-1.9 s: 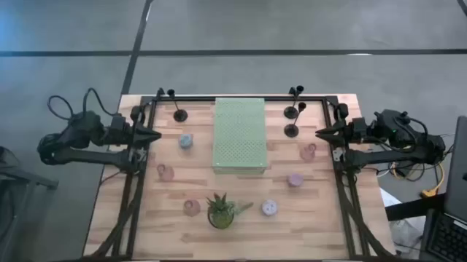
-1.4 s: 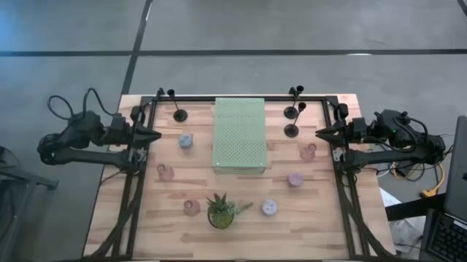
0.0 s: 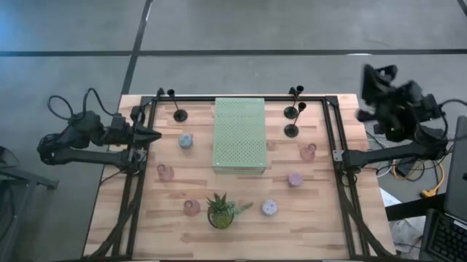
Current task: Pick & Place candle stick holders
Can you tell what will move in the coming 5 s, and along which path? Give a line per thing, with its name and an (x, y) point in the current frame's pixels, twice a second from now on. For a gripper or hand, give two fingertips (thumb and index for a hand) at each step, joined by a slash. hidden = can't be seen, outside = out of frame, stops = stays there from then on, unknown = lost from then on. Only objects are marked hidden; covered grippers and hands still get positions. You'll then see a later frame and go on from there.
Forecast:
robot's right gripper: (364, 67)/(365, 66) (335, 62)/(336, 61) (287, 48)/(289, 47) (315, 21)/(316, 20) (334, 63)/(335, 62) (331, 98)/(332, 97) (317, 103)/(318, 102) (316, 102)/(317, 101) (308, 110)/(312, 108) (299, 118)/(303, 113) (300, 113)/(304, 109)

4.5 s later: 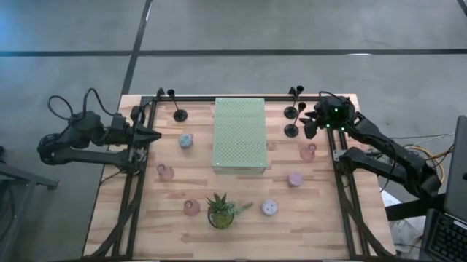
black candlestick holder: (295, 122) (294, 121) (294, 121) (293, 121) (293, 121) (290, 124) (273, 142) (255, 159) (238, 146) (239, 130) (239, 129)
robot's right gripper: (299, 118)/(303, 113) (300, 113)/(304, 109) (297, 114)/(301, 110) (296, 116)/(300, 112) (293, 113)/(296, 110) (294, 106)/(294, 106) (294, 111)/(294, 111) (255, 151)/(255, 151) (235, 139)/(235, 139) (234, 123)/(234, 123) (234, 120)/(234, 120)

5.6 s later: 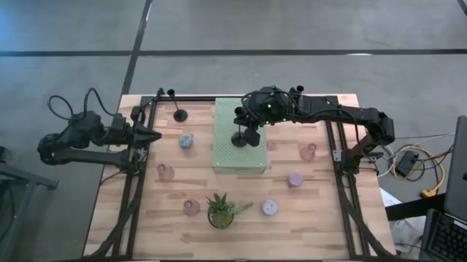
black candlestick holder: (294, 103) (294, 103) (294, 103) (294, 103) (294, 103) (294, 103) (294, 103) (294, 103) (294, 102) (293, 89) (277, 87)
robot's right gripper: (234, 121)/(234, 121) (234, 121)/(236, 117) (238, 122)/(241, 112) (270, 116)/(274, 107) (295, 114)/(302, 109) (296, 107)/(303, 104) (294, 103)/(303, 102) (290, 99)/(299, 98) (294, 93)/(296, 93) (294, 76)/(294, 76) (276, 74)/(276, 74)

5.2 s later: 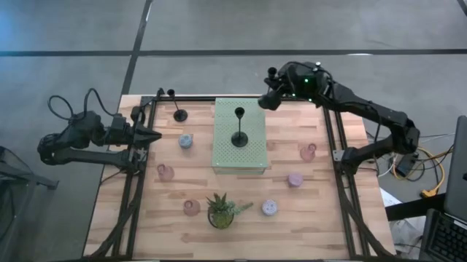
black candlestick holder: (268, 90) (259, 93) (254, 96) stops
hand on the left: outside outside outside outside outside outside outside (45, 4)/(46, 9) (127, 11)/(127, 17) (210, 29)/(210, 35) outside
robot's right gripper: (266, 78)/(266, 78) (254, 83)/(254, 83) (250, 86)/(250, 86) (250, 87)/(250, 87) (250, 88)/(250, 87) (249, 91)/(252, 88) (253, 96)/(258, 88) (273, 100)/(277, 93) (304, 110)/(306, 105) (331, 120)/(332, 118) (345, 121)/(346, 120)

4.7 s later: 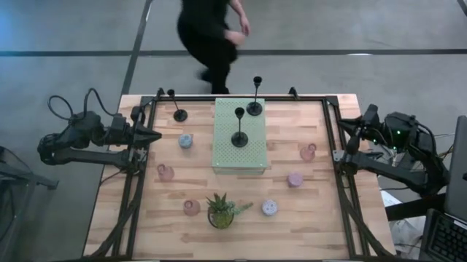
hand on the left: (243, 36)/(243, 42) outside outside outside (255, 4)/(252, 11) (188, 7)/(184, 15) (148, 9)/(143, 17) outside outside outside outside
hand on the right: (243, 30)/(247, 35) outside outside outside (266, 28)/(264, 33) (205, 39)/(203, 43) (135, 49)/(135, 54) (65, 61)/(66, 67) (1, 71)/(0, 75) outside outside
robot's left gripper: (171, 137)/(171, 139) (171, 137)/(171, 139) (171, 137)/(171, 139) (171, 131)/(171, 133) (174, 125)/(176, 128) (170, 124)/(176, 130) (170, 122)/(177, 126) (171, 116)/(178, 119) (171, 107)/(179, 110) (174, 101)/(182, 103) (180, 96)/(182, 97)
robot's right gripper: (336, 122)/(337, 121) (346, 121)/(347, 120) (341, 121)/(342, 120) stops

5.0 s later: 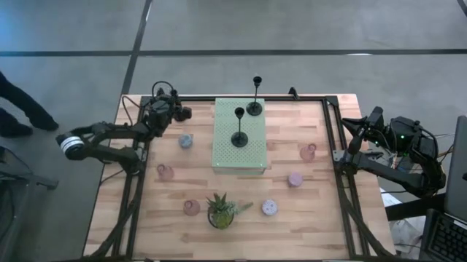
black candlestick holder: (178, 107) (186, 95) (206, 91) (213, 93) (219, 94) (226, 96) stops
robot's left gripper: (180, 96)/(182, 97) (190, 85)/(191, 85) (210, 80)/(210, 81) (224, 83)/(224, 84) (230, 87)/(230, 87) (233, 88)/(233, 89) (233, 87)/(233, 87) (233, 87)/(233, 88) (233, 88)/(233, 89) (233, 86)/(233, 91) (224, 87)/(225, 95)

